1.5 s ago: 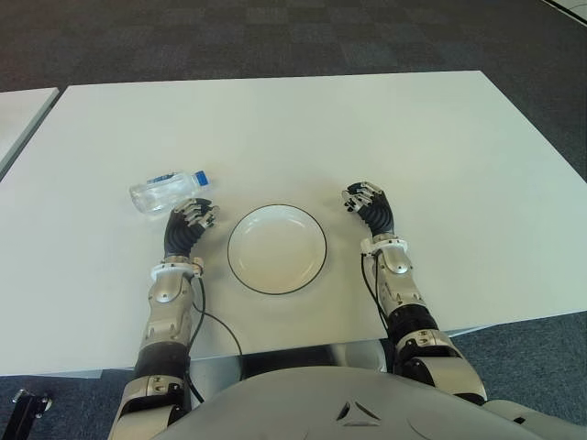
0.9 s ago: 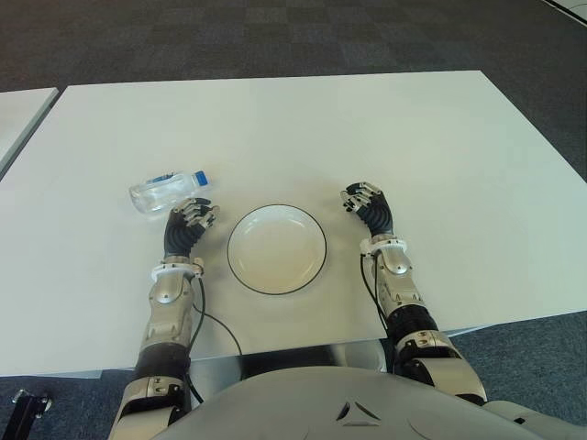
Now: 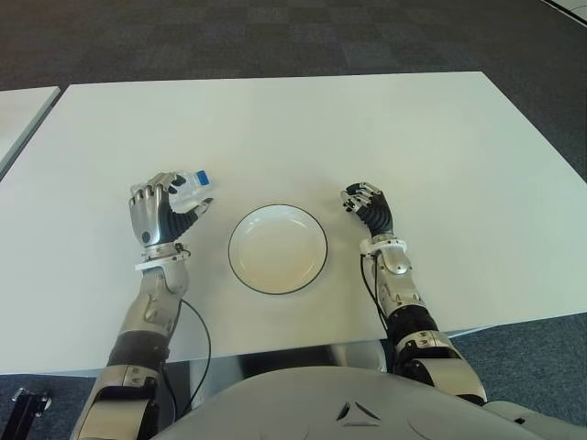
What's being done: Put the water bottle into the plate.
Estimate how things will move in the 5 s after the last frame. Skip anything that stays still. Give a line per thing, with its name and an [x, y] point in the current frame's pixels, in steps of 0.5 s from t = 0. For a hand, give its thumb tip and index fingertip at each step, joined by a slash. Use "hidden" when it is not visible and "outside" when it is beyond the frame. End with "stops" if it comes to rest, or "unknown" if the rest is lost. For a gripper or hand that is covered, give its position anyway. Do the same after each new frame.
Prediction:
left robot hand: [211, 200]/[182, 180] [203, 191]/[168, 167] [196, 181]/[154, 154] [200, 177]/[158, 150] [205, 185]/[167, 158] [209, 190]/[174, 160] [213, 192]/[181, 160] [211, 194]/[181, 160] [209, 195]/[177, 165] [205, 195]/[173, 170] [204, 196]/[172, 172]

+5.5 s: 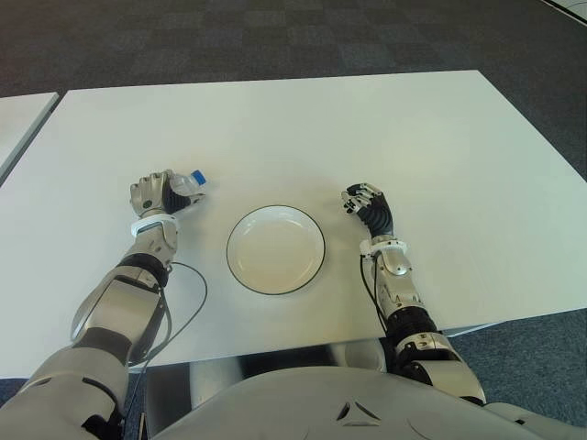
clear water bottle with blue cap: [168, 191] [168, 190] [167, 189] [165, 187] [169, 181] [182, 174] [190, 173] [198, 165] [234, 173] [253, 193] [266, 214]
left robot hand: [204, 195]/[171, 171] [204, 194]/[170, 170] [203, 192]/[168, 168] [203, 189]/[166, 167] [203, 177]/[167, 160] [208, 165]/[180, 153] [214, 163]/[185, 149] [228, 162]/[195, 135] [264, 188]/[245, 150] [282, 213]/[270, 173] [293, 236]/[287, 196]

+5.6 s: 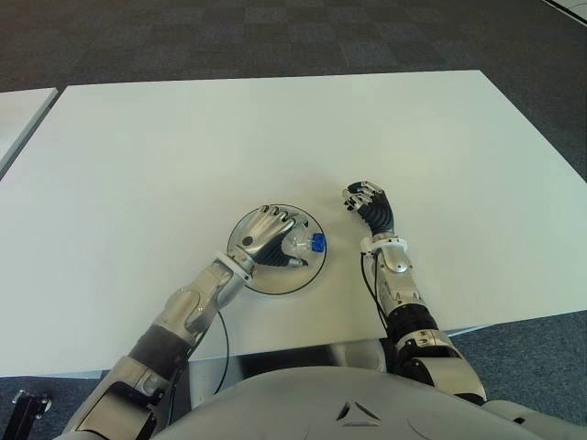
left robot hand: [307, 263]/[307, 224] [308, 262]/[311, 218] [310, 261]/[315, 213] [311, 260]/[319, 207] [309, 262]/[320, 206] [308, 261]/[318, 206] [314, 258]/[319, 203] [315, 254]/[317, 197] [314, 248]/[313, 191] [309, 241]/[302, 182] [288, 222]/[267, 163]

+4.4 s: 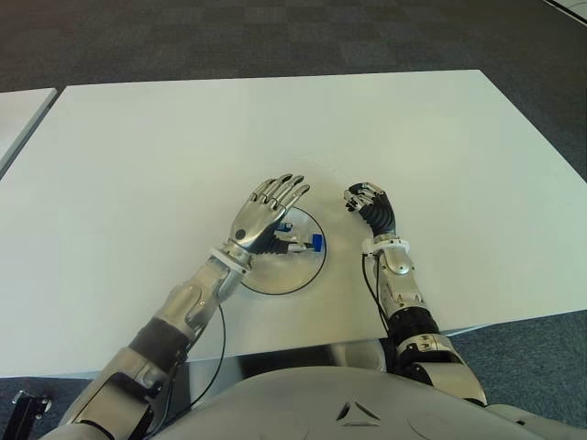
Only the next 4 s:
left robot hand: [314, 246]/[309, 187] [293, 224]/[272, 162] [268, 216]/[245, 166] [244, 209]/[218, 169] [220, 202]/[191, 172] [220, 203]/[202, 188] [216, 198]/[203, 192] [214, 195]/[203, 190] [213, 192]/[203, 187]

